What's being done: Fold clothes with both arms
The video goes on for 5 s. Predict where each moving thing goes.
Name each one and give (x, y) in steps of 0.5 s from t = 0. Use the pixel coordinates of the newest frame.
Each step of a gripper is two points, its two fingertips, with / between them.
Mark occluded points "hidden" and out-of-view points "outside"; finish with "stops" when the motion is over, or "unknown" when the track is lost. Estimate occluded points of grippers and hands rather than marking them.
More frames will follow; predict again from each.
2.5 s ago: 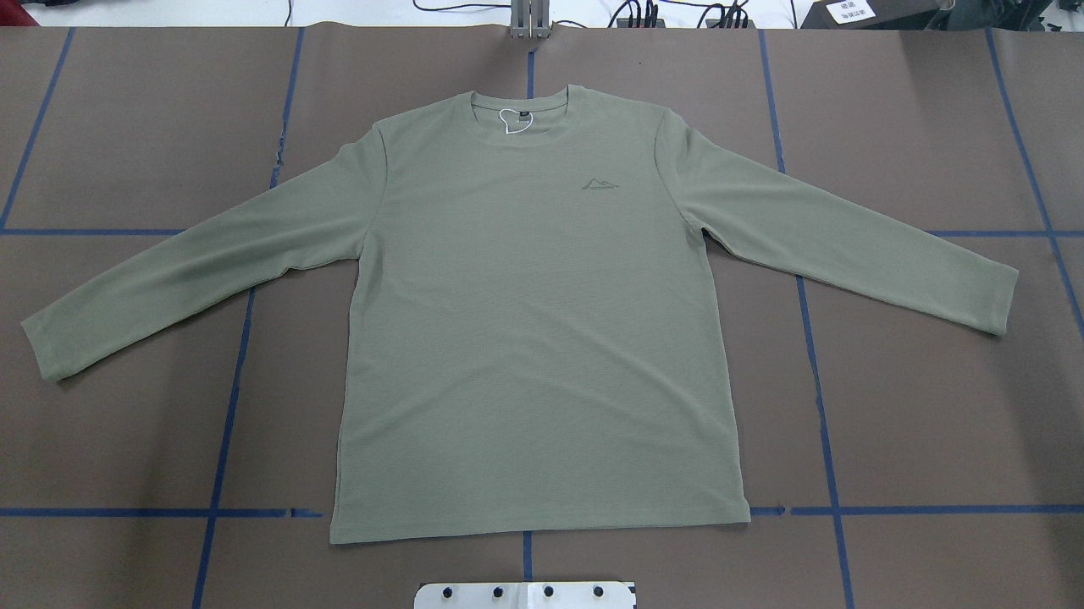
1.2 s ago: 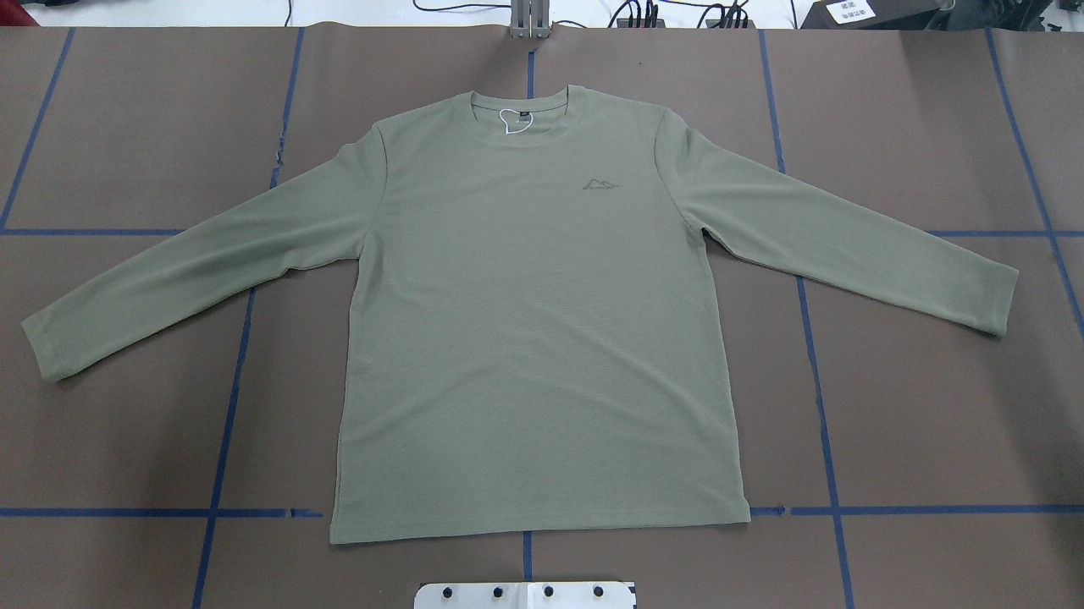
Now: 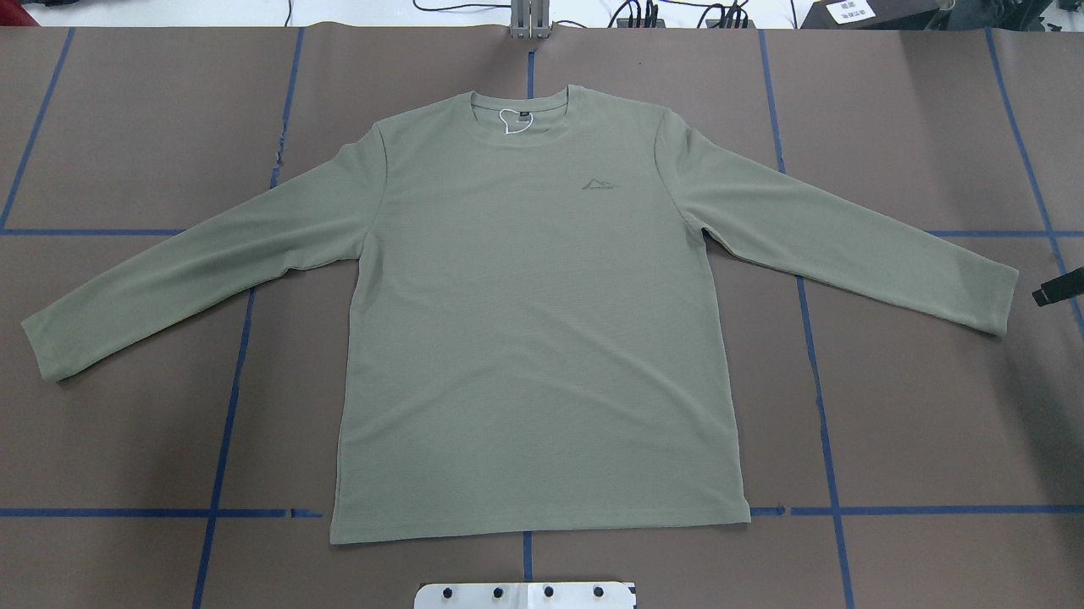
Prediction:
robot's right gripper: (1040, 299)/outside (1020, 303)/(1074, 284) (1011, 311)/(1063, 292) (994, 303)/(1045, 284) (996, 308)/(1047, 290) (991, 311)/(1038, 295) (993, 311)/(1010, 305) (989, 309)/(1006, 303) (988, 292)/(989, 291) (946, 261)/(947, 261) (806, 226)/(807, 226)

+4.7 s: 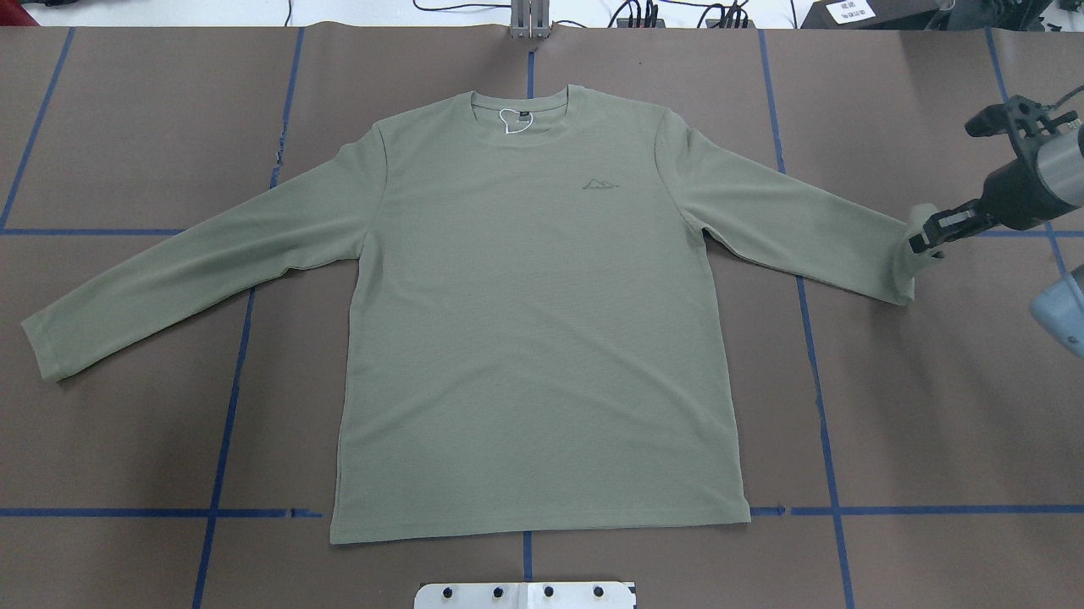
green long-sleeve shirt: (520, 310) (512, 310) (502, 311) (495, 313) stops
robot's left gripper: outside outside outside outside outside outside outside outside outside outside outside/(25, 273)
robot's right gripper: (908, 245)/(909, 245) (751, 214)/(753, 213) (619, 168)/(621, 168) (484, 160)/(486, 160) (409, 209)/(410, 209) (402, 234)/(404, 233) (387, 238)/(389, 238) (339, 272)/(368, 267) (316, 277)/(383, 267) (379, 280)/(449, 273) (555, 258)/(626, 256)

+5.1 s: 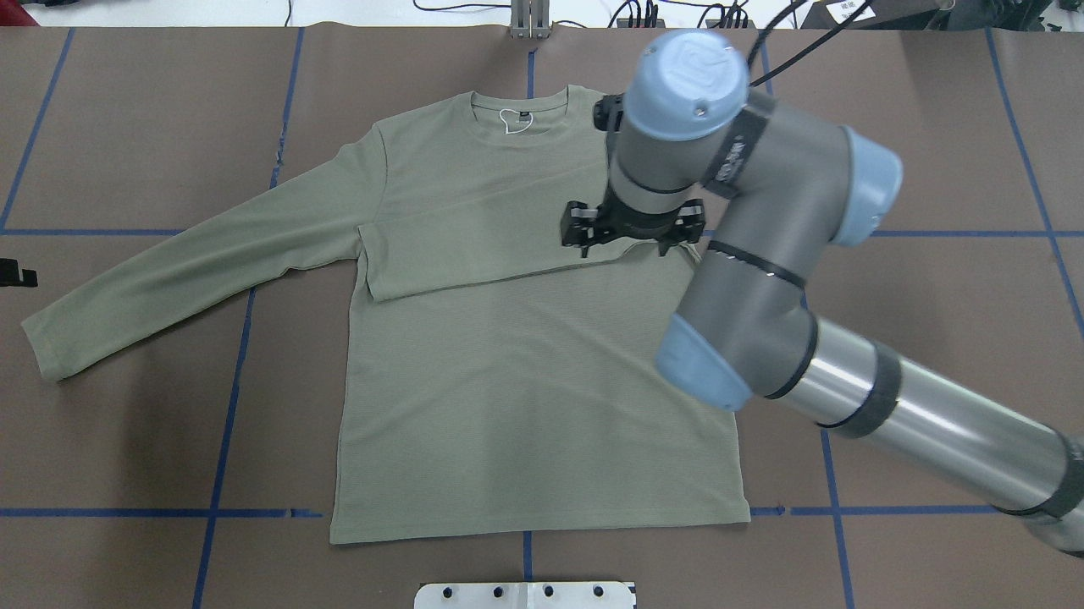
robot's left gripper: outside/(31, 280) outside/(59, 314) outside/(63, 330) outside/(62, 338) (4, 349)/(61, 340) (12, 349)/(56, 342) (25, 347)/(49, 343) (38, 344)/(43, 343) (67, 335)/(68, 334) (144, 283)/(146, 282) (262, 197)/(263, 197)
robot's right gripper: (585, 252)/(655, 250) (729, 245)/(798, 235) (760, 254)/(828, 243) (763, 255)/(831, 244) (763, 255)/(831, 244) (762, 255)/(830, 243) (762, 253)/(831, 241) (765, 250)/(833, 240) (778, 243)/(847, 234) (821, 251)/(891, 240) (867, 257)/(937, 245)

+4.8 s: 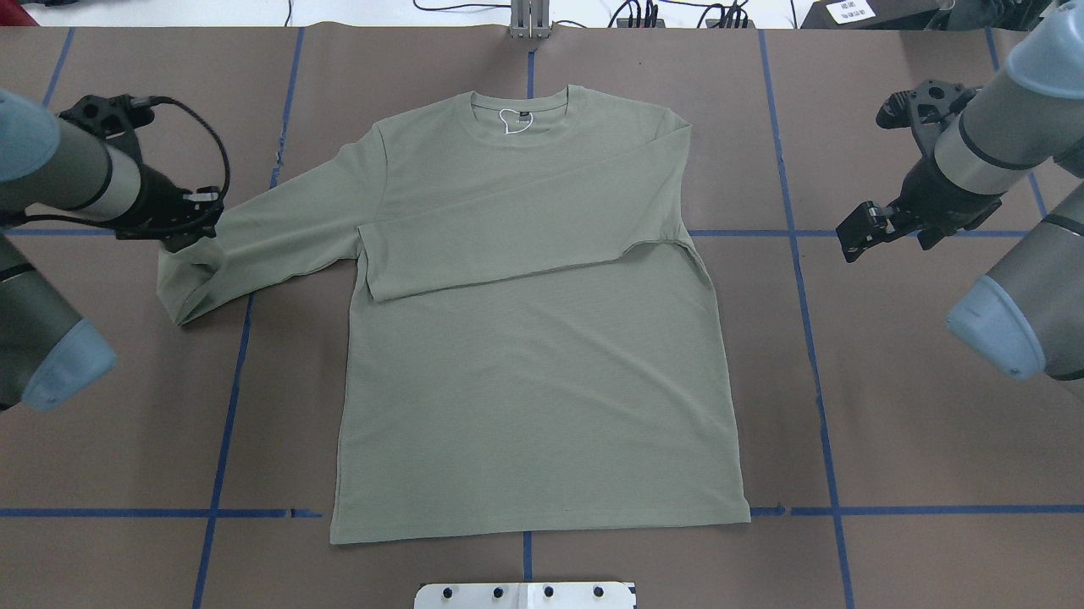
green long-sleeve shirt: (506, 315) (517, 315) (528, 317) stops
robot's left gripper: (212, 230)/(213, 230) (340, 151)/(341, 150) (542, 134)/(543, 133) (653, 221)/(654, 220) (687, 272)/(696, 264) (676, 303)/(728, 261) (569, 325)/(634, 291) (410, 355)/(483, 342) (326, 374)/(398, 370) (316, 378)/(387, 375) (317, 379)/(389, 376)
robot's right gripper: (849, 256)/(919, 244) (891, 262)/(961, 248) (941, 263)/(1010, 248) (956, 258)/(1023, 245) (952, 254)/(1018, 241) (945, 247)/(1010, 234) (919, 257)/(982, 250) (854, 321)/(915, 321) (762, 416)/(826, 419) (722, 475)/(788, 477) (699, 487)/(765, 488)

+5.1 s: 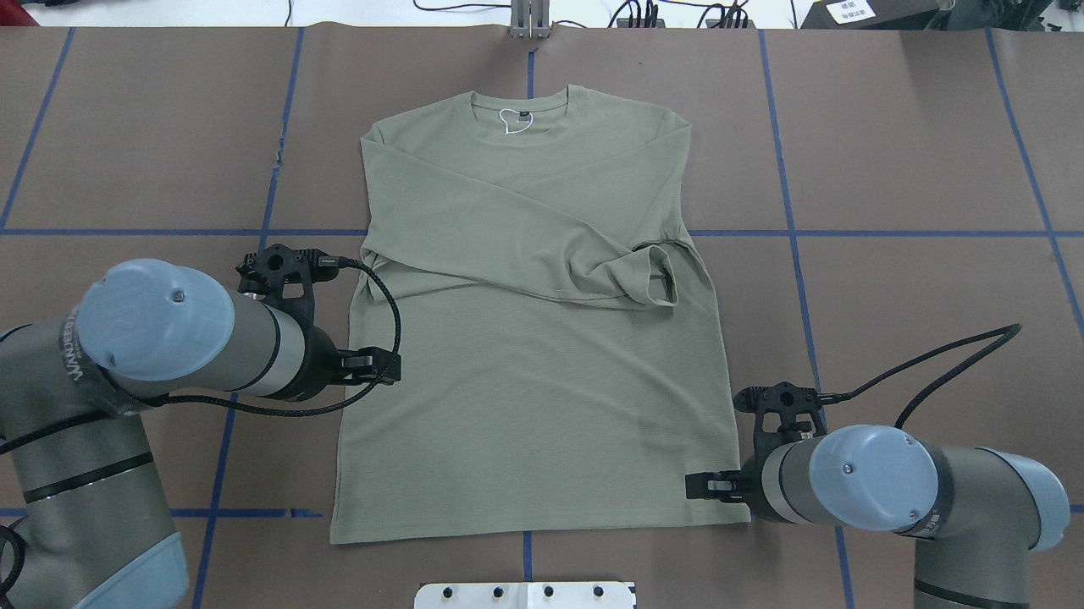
robot's left gripper: (318, 379)/(389, 376) (318, 380)/(390, 377) (318, 380)/(389, 377) (319, 382)/(390, 378) (316, 384)/(387, 380) (306, 425)/(376, 414) (319, 498)/(387, 484) (318, 520)/(383, 506) (328, 522)/(371, 512) (340, 525)/(360, 521) (346, 528)/(350, 527)
robot's right gripper: (700, 488)/(766, 488) (704, 490)/(765, 491) (705, 494)/(759, 494) (723, 497)/(740, 497) (730, 495)/(731, 495) (726, 492)/(727, 493) stops

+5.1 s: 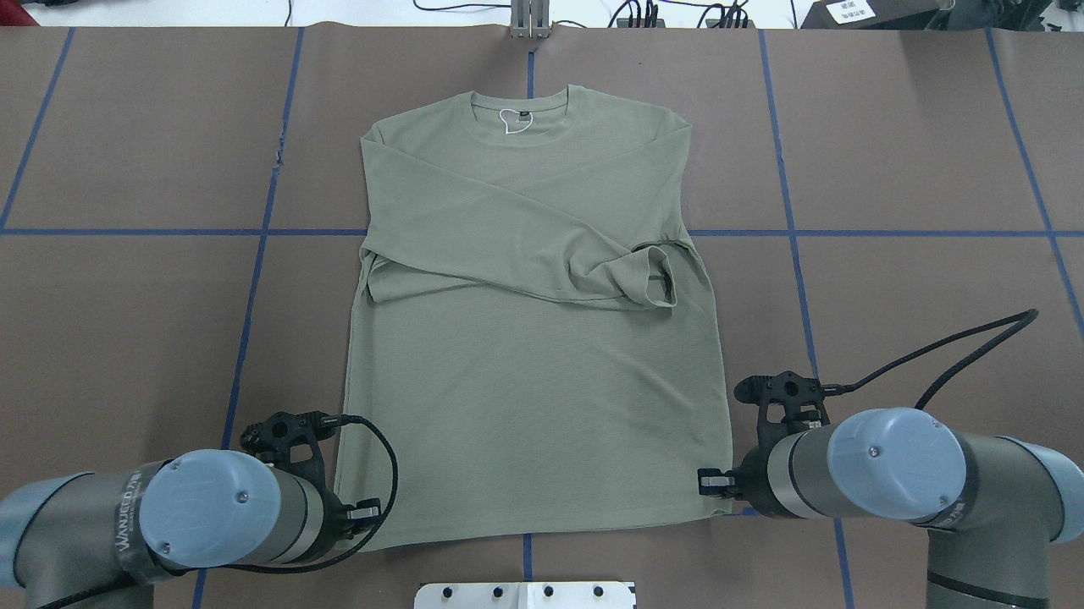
green long-sleeve shirt: (532, 323) (535, 341) (544, 382) (544, 354) (545, 304) (542, 285) (539, 276) (539, 270) (539, 267) stops
robot's left gripper: (346, 530)/(349, 529) (350, 545)/(354, 544) (336, 582)/(341, 582) (346, 525)/(351, 524) (345, 409)/(349, 408) (352, 326)/(356, 325) (349, 248)/(352, 246) (361, 227)/(365, 225) (362, 205)/(365, 203) (351, 189)/(354, 187) (365, 179)/(368, 178)
robot's right gripper: (722, 488)/(722, 488) (756, 505)/(758, 505) (790, 550)/(791, 550) (774, 483)/(774, 483) (784, 381)/(785, 381) (752, 290)/(753, 290) (721, 233)/(722, 234) (702, 187)/(703, 187) (700, 175)/(701, 175) (699, 171)/(700, 171) (693, 162)/(694, 162)

